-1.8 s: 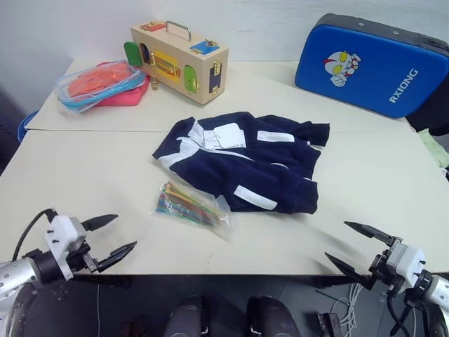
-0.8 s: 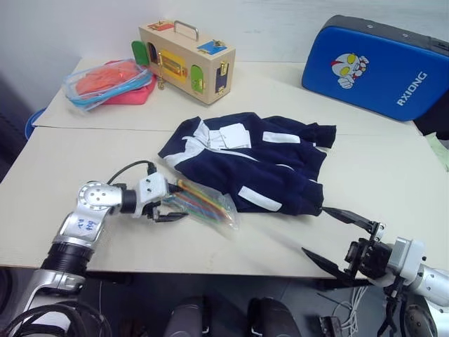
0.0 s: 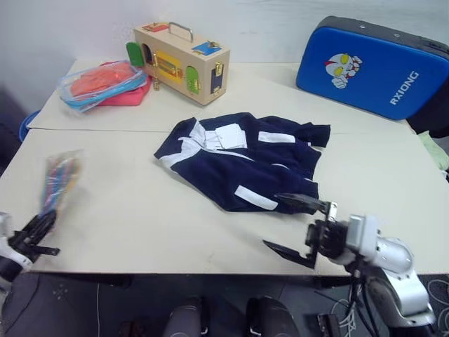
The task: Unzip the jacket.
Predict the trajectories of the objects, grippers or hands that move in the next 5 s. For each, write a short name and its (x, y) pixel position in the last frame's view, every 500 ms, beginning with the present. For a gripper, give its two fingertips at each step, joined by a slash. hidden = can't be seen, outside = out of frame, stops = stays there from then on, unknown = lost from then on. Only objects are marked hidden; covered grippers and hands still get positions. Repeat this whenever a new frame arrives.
clear bag of colorful sticks: (60, 187) (41, 200) (36, 205) (44, 201) (44, 205) (42, 208) (50, 201) (48, 202) (43, 204) stops
navy jacket with white zipper: (246, 161) (246, 161) (246, 161) (248, 160) (244, 177) (239, 204) (241, 218) (239, 219) (238, 217) (237, 214) (239, 212)
white paper zipper tags: (226, 137) (226, 137) (226, 137) (229, 136) (222, 157) (215, 186) (219, 199) (218, 199) (216, 197) (216, 195) (216, 192)
left gripper: (55, 210)/(56, 214) (27, 193)/(29, 200) (121, 165)/(127, 188) (180, 164)/(184, 179) (179, 198)/(180, 203) (172, 235)/(172, 242) (169, 249)/(169, 261) (159, 237)/(164, 259) (160, 219)/(166, 248) (158, 207)/(166, 239) (148, 204)/(159, 235)
right gripper: (274, 196)/(262, 240) (275, 188)/(260, 223) (276, 187)/(262, 219) (278, 197)/(271, 212) (287, 217)/(284, 223) (302, 247)/(300, 253) (314, 268)/(310, 281) (311, 245)/(302, 263) (302, 200)/(297, 210) (299, 169)/(297, 177) (315, 168)/(309, 190)

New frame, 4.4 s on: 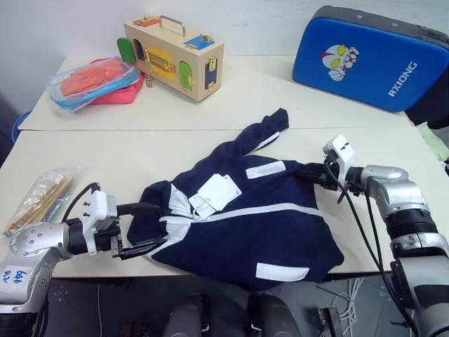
white paper zipper tags: (215, 195) (216, 193) (217, 190) (217, 192) (215, 195) (213, 197) (207, 207) (235, 197) (289, 179) (354, 177) (391, 171)
left gripper: (160, 207)/(168, 240) (150, 204)/(160, 236) (140, 201)/(153, 232) (156, 200)/(166, 231) (175, 199)/(182, 228) (194, 197)/(198, 226) stops
right gripper: (296, 169)/(295, 174) (312, 168)/(307, 187) (328, 167)/(319, 200) (289, 189)/(287, 218) (254, 193)/(253, 209) (220, 197)/(218, 200) (218, 200)/(217, 202) (250, 188)/(250, 190) (307, 174)/(307, 176) (374, 176)/(374, 178) (411, 172)/(412, 174)

